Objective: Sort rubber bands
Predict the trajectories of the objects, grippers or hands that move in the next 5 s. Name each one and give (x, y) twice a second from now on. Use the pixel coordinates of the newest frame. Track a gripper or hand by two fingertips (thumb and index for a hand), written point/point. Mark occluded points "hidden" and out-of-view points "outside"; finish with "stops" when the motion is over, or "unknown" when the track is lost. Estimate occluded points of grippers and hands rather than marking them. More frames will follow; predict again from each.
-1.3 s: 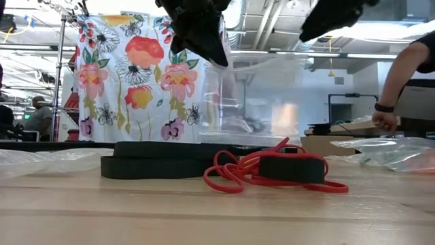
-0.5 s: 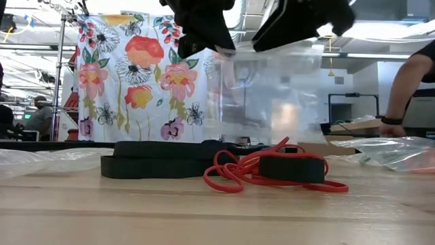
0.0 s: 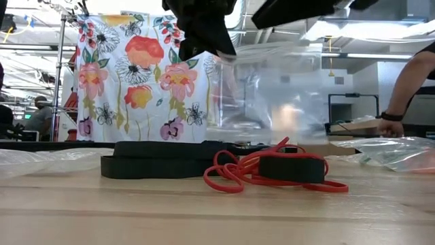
clear plastic zip bag: (266, 94) (257, 86) (248, 79) (239, 71) (253, 79) (263, 88) (229, 94) (170, 83) (179, 103) (160, 105) (165, 106)
robot's left gripper: (233, 60)/(233, 60) (242, 42)/(242, 42) (249, 42)/(249, 42) (255, 36)/(255, 36) (253, 45)/(253, 45) (250, 49)/(250, 49) (207, 56)/(207, 56) (157, 54)/(157, 54) (161, 72)/(161, 72) (137, 77)/(137, 77) (144, 81)/(144, 81)
robot's right gripper: (257, 28)/(255, 23) (266, 58)/(263, 52) (269, 65)/(268, 65) (242, 33)/(242, 33) (249, 41)/(248, 41) (268, 26)/(261, 36) (325, 12)/(316, 24) (282, 79)/(282, 85) (242, 94)/(246, 96) (243, 86)/(246, 91) (222, 33)/(226, 44)

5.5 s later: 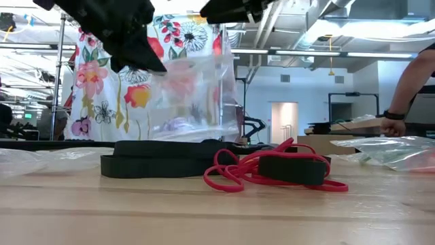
clear plastic zip bag: (194, 99) (211, 93) (211, 96) (207, 100) (202, 94) (196, 88) (197, 84) (212, 97) (244, 107) (276, 117) (284, 118)
robot's left gripper: (165, 74)/(165, 74) (185, 69)/(185, 69) (186, 65)/(186, 65) (185, 66)/(185, 66) (185, 67)/(185, 67) (186, 65)/(192, 61) (194, 59)/(199, 52) (191, 61)/(197, 57) (170, 85)/(172, 82) (162, 118)/(165, 117) (162, 155)/(170, 162)
robot's right gripper: (202, 17)/(209, 23) (199, 50)/(205, 53) (216, 64)/(218, 64) (224, 69)/(224, 69) (227, 72)/(227, 72) (214, 62)/(214, 62) (206, 53)/(206, 53) (233, 74)/(233, 74) (300, 86)/(300, 86) (316, 96)/(316, 96) (309, 95)/(309, 95)

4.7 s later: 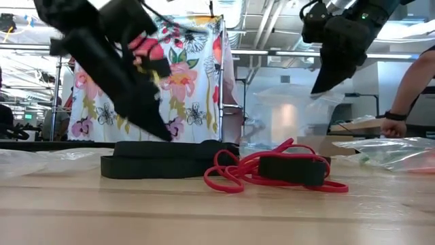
clear plastic zip bag: (289, 121) (280, 117) (272, 112) (261, 110) (248, 109) (235, 104) (231, 101) (232, 102) (232, 102) (232, 102) (242, 105)
yellow rubber band: hidden hidden (205, 73) (213, 62) (226, 44) (239, 24) (257, 25) (256, 22) (257, 20) (246, 60) (251, 75)
robot's left gripper: (165, 137)/(170, 142) (166, 154)/(170, 157) (213, 62)/(213, 62) outside outside outside outside outside outside (256, 13)/(256, 13) (241, 23)/(248, 18)
robot's right gripper: (312, 97)/(312, 97) (309, 95)/(309, 95) (309, 95)/(309, 95) (287, 84)/(287, 84) (276, 110)/(277, 110) (265, 76)/(265, 76) (261, 72)/(262, 72) (262, 73)/(262, 74) (262, 74)/(263, 74) (262, 73)/(263, 74) (269, 85)/(269, 86)

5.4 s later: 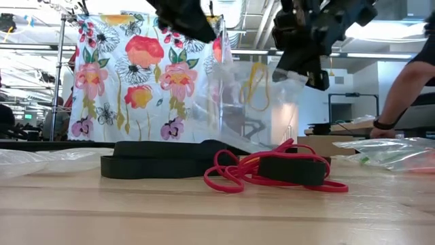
clear plastic zip bag: (249, 108) (249, 105) (250, 103) (254, 105) (264, 112) (267, 116) (268, 117) (260, 110) (251, 102) (243, 96) (244, 98)
yellow rubber band: hidden hidden hidden hidden hidden hidden hidden hidden hidden (236, 25) (242, 33)
hand on the right: (393, 143)/(382, 144) (388, 144)/(377, 145) (382, 144)/(372, 146) (379, 145)/(369, 146) (378, 145)/(368, 146) (378, 145)/(368, 146) (379, 145)/(369, 146) (383, 145)/(372, 146) (387, 145)/(377, 146) (393, 144)/(382, 145) (405, 140)/(394, 141)
robot's left gripper: (211, 40)/(216, 38) (204, 28)/(209, 24) (204, 28)/(208, 23) (201, 34)/(205, 29) (176, 124)/(177, 127) (174, 154)/(173, 155) (165, 161)/(164, 162) (175, 86)/(175, 86) outside outside (251, 8)/(251, 8)
robot's right gripper: (273, 80)/(273, 80) (271, 75)/(272, 76) (275, 80)/(275, 80) (279, 76)/(279, 77) (285, 83)/(286, 84) (291, 89)/(292, 89) (291, 89)/(291, 89) (293, 86)/(294, 87) (282, 66)/(282, 67) (269, 68)/(270, 68) (270, 71)/(270, 71)

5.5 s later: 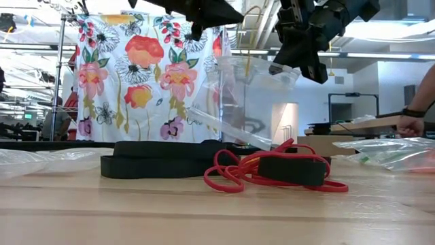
clear plastic zip bag: (245, 101) (245, 101) (241, 97) (241, 98) (242, 99) (245, 108) (251, 108) (256, 109) (259, 110) (259, 107) (239, 84)
yellow rubber band: (249, 41) (248, 44) (240, 73) (240, 80) (243, 94) (245, 120) (255, 128) (261, 132) (262, 132) (260, 131) (241, 117)
robot's left gripper: (243, 21)/(243, 21) (241, 23)/(241, 23) (241, 35)/(241, 35) (241, 48)/(241, 46) (233, 43)/(237, 36) (205, 59)/(207, 53) (186, 80)/(184, 74) (182, 131)/(184, 129) (187, 158)/(186, 161) (194, 117)/(194, 117) outside
robot's right gripper: (270, 71)/(270, 72) (270, 71)/(270, 72) (266, 67)/(267, 68) (267, 69)/(268, 69) (268, 69)/(268, 69) (269, 78)/(269, 79) (269, 85)/(269, 85) (273, 77)/(273, 77) (277, 80)/(277, 80) (278, 80)/(278, 80) (266, 58)/(266, 59)

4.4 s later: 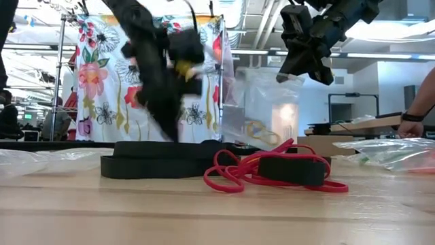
clear plastic zip bag: (260, 110) (251, 94) (241, 92) (238, 100) stops
yellow rubber band: (262, 133) (249, 122) (243, 124) (242, 132) (239, 133) stops
yellow rubber band: hidden (243, 53) (235, 24) (244, 16) (251, 24) (253, 29) (253, 30) (255, 28) (250, 21) (244, 27) (243, 35)
robot's left gripper: (178, 147)/(178, 147) outside outside outside outside (245, 2)/(245, 2) outside outside outside outside (238, 4)/(238, 4)
robot's right gripper: (277, 80)/(278, 80) (272, 67)/(272, 67) (267, 63)/(267, 64) (262, 68)/(262, 68) (261, 73)/(262, 73) (260, 68)/(260, 68) stops

